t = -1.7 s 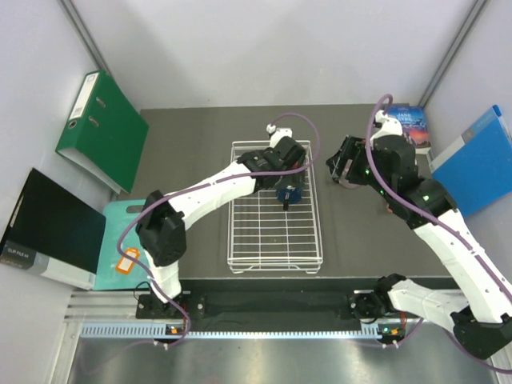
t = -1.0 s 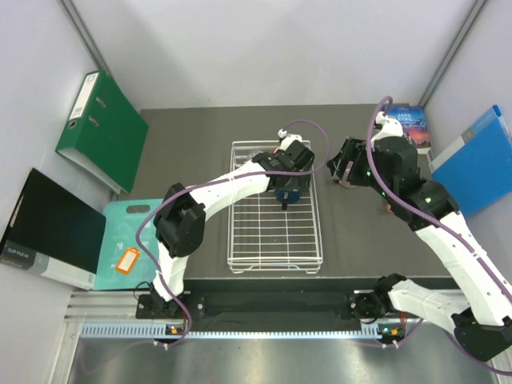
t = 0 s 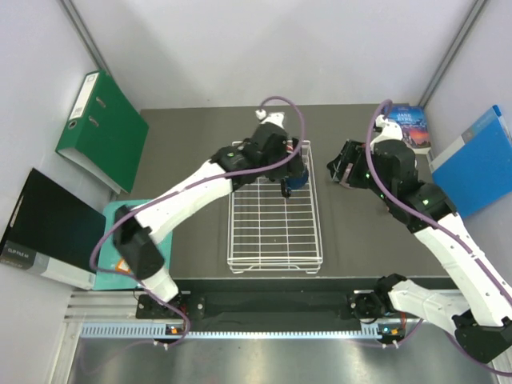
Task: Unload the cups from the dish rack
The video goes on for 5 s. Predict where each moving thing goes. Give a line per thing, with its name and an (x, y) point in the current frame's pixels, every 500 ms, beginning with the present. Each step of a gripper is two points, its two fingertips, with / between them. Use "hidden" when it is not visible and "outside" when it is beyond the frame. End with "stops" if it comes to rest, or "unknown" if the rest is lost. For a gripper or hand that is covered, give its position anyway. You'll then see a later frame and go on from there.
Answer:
dark blue mug: (294, 175) (292, 162) (292, 155) (291, 158) (288, 163) (291, 161) (295, 158) (300, 160) (317, 161) (341, 161) (354, 170)
robot's left gripper: (274, 168)/(301, 168) (273, 176)/(283, 162) (289, 158)/(284, 144) (289, 162)/(282, 148) (288, 167)/(280, 153) (287, 167)/(277, 149) (295, 161)/(287, 144) (295, 155)/(289, 140) (258, 142)/(256, 123) (235, 157)/(243, 138) (219, 180)/(234, 161)
robot's right gripper: (330, 165)/(352, 168) (325, 172)/(344, 174) (316, 175)/(331, 173) (307, 167)/(322, 165) (296, 153)/(307, 151) (292, 154)/(293, 154) (303, 152)/(304, 152) (308, 160)/(309, 160) (324, 153)/(325, 152) (355, 180)/(356, 181) (368, 183)/(369, 184)

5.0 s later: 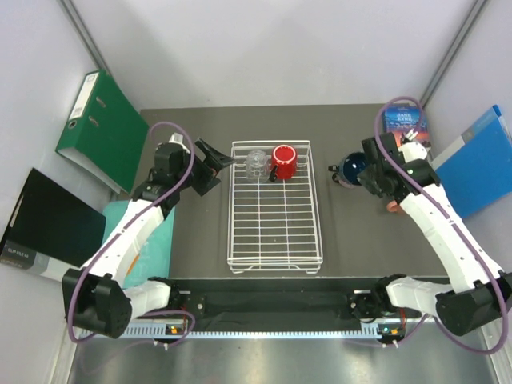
dark blue mug: (354, 169) (355, 188) (353, 194) (353, 200) stops
robot's left gripper: (220, 179)/(234, 160) (216, 192)/(232, 173) (215, 193)/(231, 175) (215, 195)/(232, 177) (216, 196)/(233, 178) (214, 185)/(232, 168) (218, 175)/(241, 163) (212, 179)/(237, 168) (236, 164)/(263, 157) (261, 154)/(287, 152) (268, 148)/(293, 147)
robot's right gripper: (367, 180)/(368, 182) (371, 199)/(372, 200) (366, 202)/(367, 203) (365, 209)/(366, 210) (361, 204)/(369, 208) (360, 162)/(376, 170) (297, 154)/(325, 156) (275, 150)/(303, 149) (282, 148)/(311, 148) (314, 127)/(347, 132) (316, 143)/(349, 147)

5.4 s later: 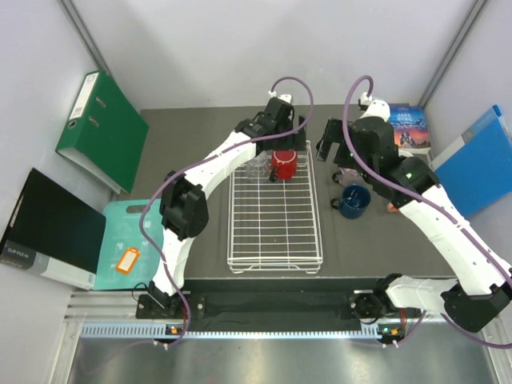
red mug: (283, 162) (278, 162) (278, 162) (278, 162) (278, 163) (277, 164) (273, 166) (272, 169) (277, 171) (286, 160) (293, 150)
clear glass tumbler: (256, 164) (253, 164) (253, 164) (250, 164) (248, 165) (247, 166) stops
robot's left gripper: (277, 146)/(303, 146) (274, 146)/(300, 146) (267, 145)/(293, 144) (263, 151)/(290, 150) (265, 156)/(291, 155) (266, 157)/(291, 155) (257, 160)/(283, 159) (258, 161)/(282, 161) (265, 163)/(290, 162) (274, 168)/(287, 154) (293, 145)/(285, 126)
robot's right gripper: (319, 145)/(352, 150) (323, 148)/(355, 153) (323, 152)/(355, 158) (324, 154)/(356, 159) (324, 156)/(355, 161) (323, 159)/(354, 164) (321, 163)/(352, 167) (320, 162)/(351, 167) (326, 157)/(357, 163) (331, 166)/(358, 171) (325, 174)/(349, 176)

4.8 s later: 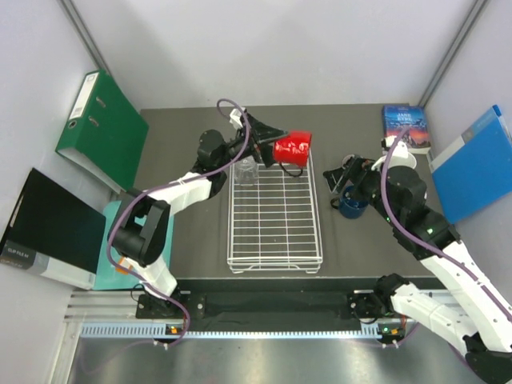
red mug: (291, 150) (295, 150) (295, 159) (296, 163) (308, 163) (348, 173) (365, 211) (361, 229) (355, 232) stops
robot's left gripper: (290, 149)/(288, 132) (297, 152)/(289, 132) (302, 167)/(294, 147) (299, 167)/(291, 143) (286, 147)/(279, 128) (251, 153)/(259, 133) (222, 165)/(240, 148) (219, 173)/(239, 156) (220, 175)/(239, 157) (221, 176)/(240, 158) (223, 179)/(243, 161)
robot's right gripper: (326, 172)/(350, 175) (319, 166)/(342, 168) (307, 154)/(325, 156) (307, 158)/(308, 158) (319, 162)/(320, 162) (361, 182)/(362, 182) (376, 225)/(377, 226) (370, 242)/(371, 244) (364, 246)/(365, 247) stops

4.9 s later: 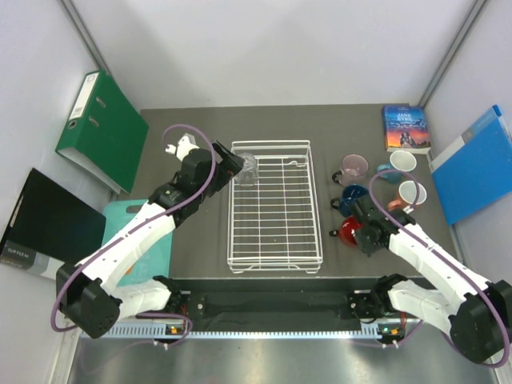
clear glass tumbler: (246, 169) (246, 169) (246, 169) (246, 169) (246, 169) (246, 169) (249, 167) (254, 158) (280, 147) (289, 145) (299, 148)
robot's left gripper: (223, 178)/(242, 160) (224, 182)/(245, 164) (226, 184)/(247, 166) (222, 171)/(248, 160) (228, 160)/(256, 155) (234, 167)/(261, 166) (239, 166)/(260, 166) (240, 160)/(261, 157) (272, 153)/(280, 142) (283, 148)/(284, 137) (297, 158)/(299, 146)
robot's right gripper: (361, 244)/(362, 245) (359, 233)/(365, 242) (358, 200)/(366, 212) (327, 174)/(347, 178) (307, 168)/(327, 167) (307, 164)/(326, 163) (307, 164)/(327, 163) (314, 158)/(335, 160) (305, 160)/(322, 160) (297, 156)/(311, 155) (293, 152)/(297, 152)

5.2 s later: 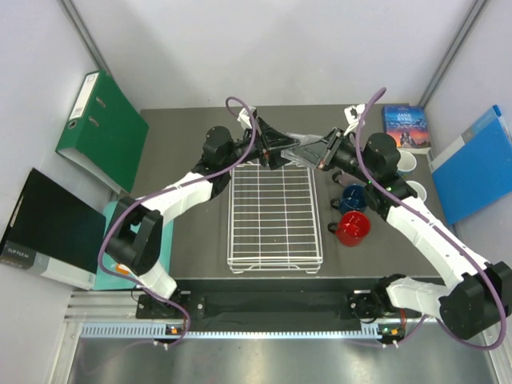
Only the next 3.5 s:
clear glass tumbler: (302, 150) (329, 150) (367, 122) (345, 128) (325, 143) (324, 152) stops
robot's left gripper: (299, 156)/(301, 143) (266, 154)/(271, 137) (248, 174)/(260, 158) (244, 180)/(257, 165) (243, 182)/(257, 167) (244, 183)/(257, 168) stops
robot's right gripper: (293, 150)/(294, 150) (322, 147)/(324, 147) (356, 114)/(358, 116) (333, 124)/(335, 126) (313, 143)/(315, 144) (313, 153)/(316, 154) (309, 150)/(319, 154) (304, 113)/(321, 121)

